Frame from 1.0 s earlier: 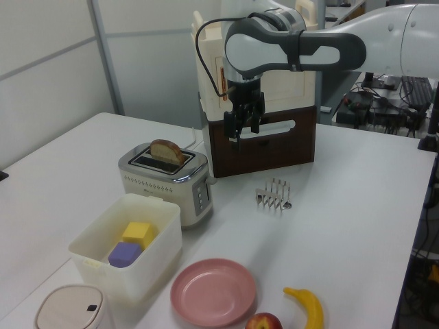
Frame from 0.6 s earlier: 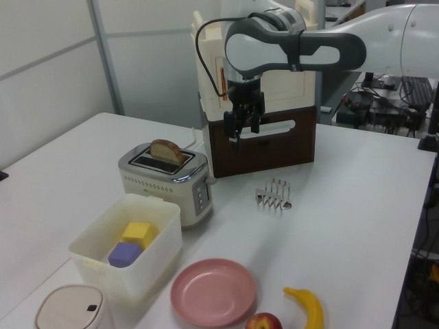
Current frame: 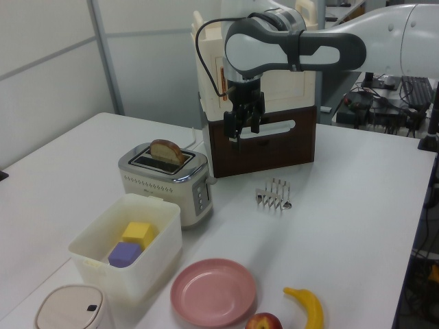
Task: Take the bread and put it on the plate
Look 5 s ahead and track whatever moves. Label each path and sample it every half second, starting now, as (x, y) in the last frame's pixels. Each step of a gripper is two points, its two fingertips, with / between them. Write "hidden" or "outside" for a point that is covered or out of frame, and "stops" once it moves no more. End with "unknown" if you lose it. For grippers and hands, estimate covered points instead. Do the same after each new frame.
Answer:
slice of bread: (169, 164) (169, 164) (169, 164) (169, 164) (169, 164) (169, 165) (169, 165) (169, 165) (168, 164) (167, 163) (165, 142)
gripper: (254, 133)/(236, 148) (251, 132)/(233, 147) (233, 129)/(214, 143) (207, 133)/(186, 143) (189, 140)/(166, 150) (183, 143)/(160, 151) (175, 145)/(163, 149) (173, 146)/(166, 148) (171, 145)/(170, 145) (170, 144)/(170, 144) (166, 121)/(165, 121)

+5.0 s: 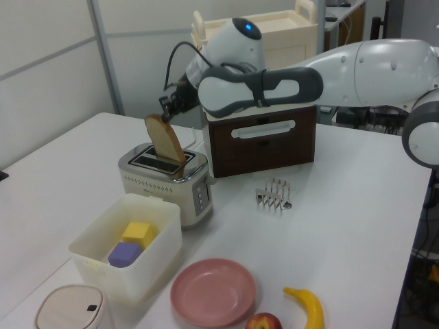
slice of bread: (165, 141) (164, 110) (189, 120) (211, 147) (224, 188) (227, 218) (228, 240) (221, 256) (218, 268) (214, 295) (213, 300)
gripper: (165, 120)/(165, 120) (164, 86)/(163, 86) (183, 92)/(182, 92) (204, 124)/(204, 124) (212, 158)/(211, 159) (210, 196)/(210, 196) (209, 220)/(209, 220) (202, 234)/(202, 235) (199, 247)/(196, 252) (202, 236)/(186, 256) (209, 192)/(191, 211)

